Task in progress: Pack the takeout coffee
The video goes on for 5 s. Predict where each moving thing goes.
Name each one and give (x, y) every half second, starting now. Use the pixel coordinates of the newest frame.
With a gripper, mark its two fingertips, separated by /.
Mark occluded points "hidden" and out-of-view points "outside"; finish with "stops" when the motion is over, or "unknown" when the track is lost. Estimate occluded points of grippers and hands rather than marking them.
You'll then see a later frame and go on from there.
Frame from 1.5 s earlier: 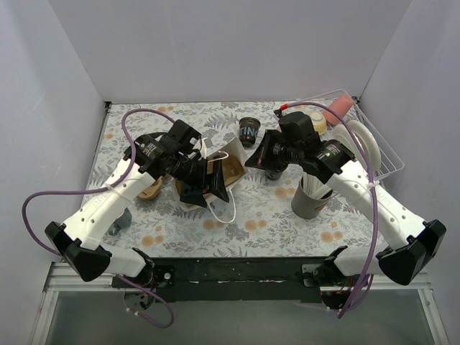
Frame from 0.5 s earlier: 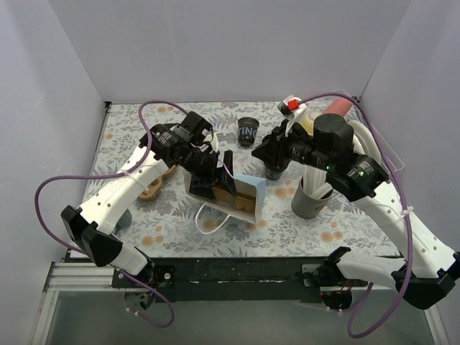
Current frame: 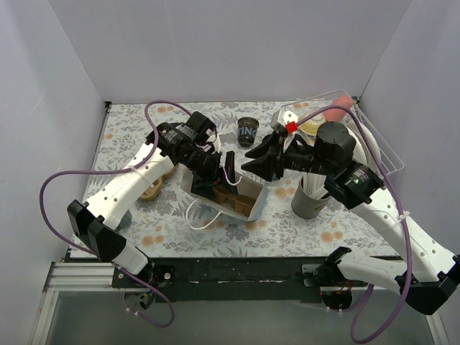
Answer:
light blue paper bag: (226, 194) (227, 193) (228, 193) (230, 191) (229, 188) (229, 183) stops
robot's left gripper: (216, 199)/(237, 195) (218, 198)/(239, 194) (218, 198)/(240, 194) (217, 199)/(238, 195) (215, 194)/(241, 189) (210, 142)/(237, 134) (179, 160)/(203, 152) (188, 163)/(195, 161) (192, 175)/(195, 174) (185, 174)/(198, 169) (187, 174)/(196, 170)
robot's right gripper: (241, 165)/(244, 155) (234, 179)/(236, 167) (233, 171)/(236, 165) (239, 157)/(239, 157) (245, 151)/(245, 151) (241, 154)/(252, 145) (257, 149)/(273, 146) (263, 160)/(268, 159) (262, 160)/(262, 160) (262, 148)/(267, 147) (261, 146)/(271, 144)

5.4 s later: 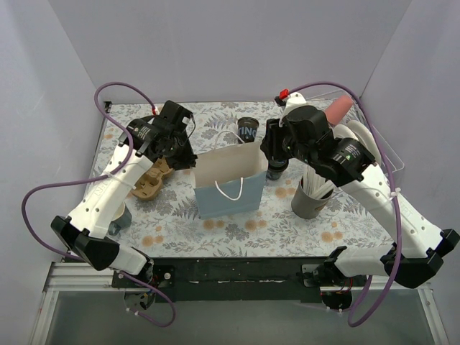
light blue paper bag: (229, 180) (224, 179) (224, 172) (226, 171) (224, 172) (226, 171) (233, 174) (241, 183) (247, 184) (245, 190) (241, 189)
brown cardboard cup carrier: hidden (218, 170) (218, 173) hidden hidden hidden hidden hidden (254, 190) (246, 197) (240, 190)
robot's left gripper: (190, 166)/(194, 165) (197, 153)/(199, 152) (197, 160)/(198, 160) (196, 170)/(203, 167) (191, 148)/(205, 141) (192, 162)/(205, 160) (208, 172)/(209, 172) (200, 176)/(212, 169) (189, 139)/(206, 138) (210, 139)/(225, 143) (209, 155)/(222, 160)
robot's right gripper: (262, 146)/(271, 143) (272, 129)/(288, 127) (277, 135)/(298, 132) (268, 143)/(283, 142) (250, 143)/(264, 146) (248, 154)/(257, 157) (247, 128)/(247, 128) (242, 142)/(242, 142) (244, 150)/(244, 150) (241, 154)/(241, 154) (241, 154)/(241, 154)

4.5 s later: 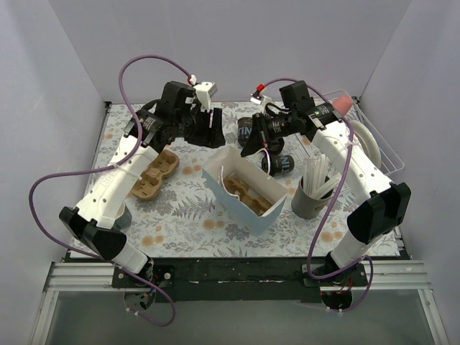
light blue paper bag: (245, 190) (241, 189) (237, 188) (233, 187) (234, 184) (236, 182) (235, 185) (235, 182) (235, 184) (236, 182) (236, 174)
brown cardboard cup carrier: (247, 198) (241, 191) (235, 183) (229, 176) (230, 178) (231, 181) (233, 182) (234, 183) (235, 182) (235, 179) (230, 168)
black lidded coffee cup: (278, 165) (281, 170) (283, 176) (286, 181) stops
robot's left gripper: (210, 138)/(224, 142) (209, 154)/(223, 159) (213, 159)/(219, 161) (200, 164)/(201, 165) (200, 166)/(201, 166) (198, 170)/(200, 170) (199, 168)/(200, 168) (200, 168)/(201, 168) (200, 167)/(202, 167) (202, 167)/(203, 167) (199, 160)/(200, 161)
robot's right gripper: (241, 154)/(241, 154) (241, 154)/(241, 154) (240, 154)/(241, 154) (255, 120)/(269, 120) (268, 119)/(282, 119) (265, 134)/(278, 133) (263, 171)/(273, 161) (262, 175)/(272, 166) (262, 180)/(270, 170) (265, 175)/(265, 175) (261, 161)/(261, 161)

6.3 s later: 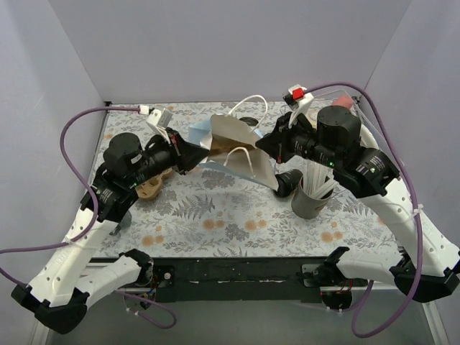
light blue paper bag: (234, 149) (234, 165) (236, 164) (237, 169) (238, 183) (239, 198) (239, 201) (239, 201) (237, 200) (235, 199) (232, 195)
brown cardboard cup carrier: (227, 148) (228, 156) hidden hidden hidden (244, 196) (244, 196) hidden (238, 189) (237, 189) (231, 199)
robot's left gripper: (209, 152)/(210, 153) (206, 164)/(207, 164) (210, 159)/(211, 160) (206, 172)/(207, 173) (207, 182)/(208, 183) (207, 182)/(208, 183) (205, 180)/(206, 181) (204, 181)/(205, 181) (203, 185)/(204, 186) (203, 186)/(203, 187) (197, 187)/(203, 190)
robot's right gripper: (256, 143)/(256, 143) (254, 153)/(254, 153) (257, 149)/(257, 149) (259, 157)/(259, 157) (261, 159)/(268, 152) (255, 153)/(260, 146) (228, 195)/(229, 191) (227, 201)/(228, 197) (234, 210)/(235, 204) (234, 207)/(235, 200) (234, 197)/(236, 191)

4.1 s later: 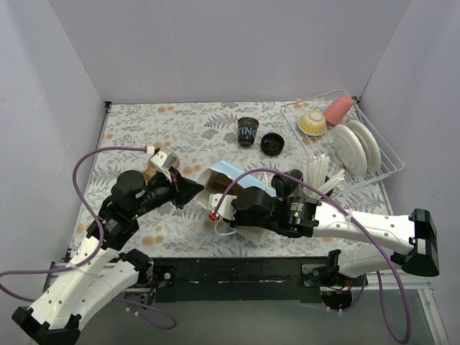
light blue paper bag: (236, 199) (235, 198) (231, 194) (225, 184) (223, 179) (223, 177) (221, 174) (221, 175) (223, 181) (224, 184) (226, 181)
brown cardboard cup carrier: (238, 189) (236, 189) (229, 203) hidden hidden hidden hidden hidden hidden hidden hidden
robot's left gripper: (203, 185)/(204, 186) (202, 188)/(203, 188) (193, 184)/(201, 187) (192, 152)/(207, 159) (206, 138)/(221, 148) (205, 124)/(221, 136) (202, 115)/(219, 127) (186, 109)/(206, 118) (206, 124)/(222, 135) (235, 123)/(246, 138) (243, 145)/(244, 146)
robot's right gripper: (235, 210)/(236, 204) (233, 204)/(235, 197) (236, 193)/(238, 186) (240, 171)/(244, 164) (246, 166)/(256, 156) (254, 172)/(267, 167) (259, 179)/(271, 175) (258, 179)/(270, 175) (261, 179)/(272, 175) (274, 180)/(285, 177) (281, 181)/(293, 178)

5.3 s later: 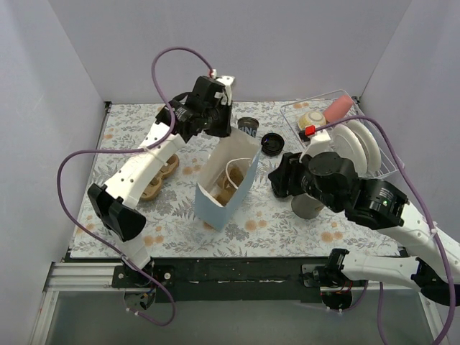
light blue paper bag: (228, 179) (225, 179) (222, 180) (219, 180) (218, 180) (218, 178) (215, 180) (203, 188) (207, 189) (211, 192) (213, 196)
brown cardboard cup carrier: (228, 190) (229, 188) (226, 188) (224, 188) (223, 187) (222, 186) (217, 189) (204, 195) (214, 192) (218, 195) (217, 199)
robot's left gripper: (229, 131)/(230, 131) (199, 150)/(200, 149) (197, 151)/(198, 150) (189, 144)/(190, 142) (189, 144)/(189, 142) (185, 147)/(186, 145) (177, 153)/(187, 140) (142, 148)/(156, 138) (153, 163)/(171, 158) (168, 174)/(186, 173) (186, 161)/(188, 161)
robot's right gripper: (269, 174)/(284, 171) (255, 174)/(271, 169) (242, 175)/(258, 167) (235, 187)/(249, 179) (227, 196)/(242, 188) (231, 202)/(242, 197) (248, 181)/(248, 181) (239, 172)/(239, 172) (241, 174)/(241, 174) (243, 174)/(243, 174) (247, 156)/(247, 156)

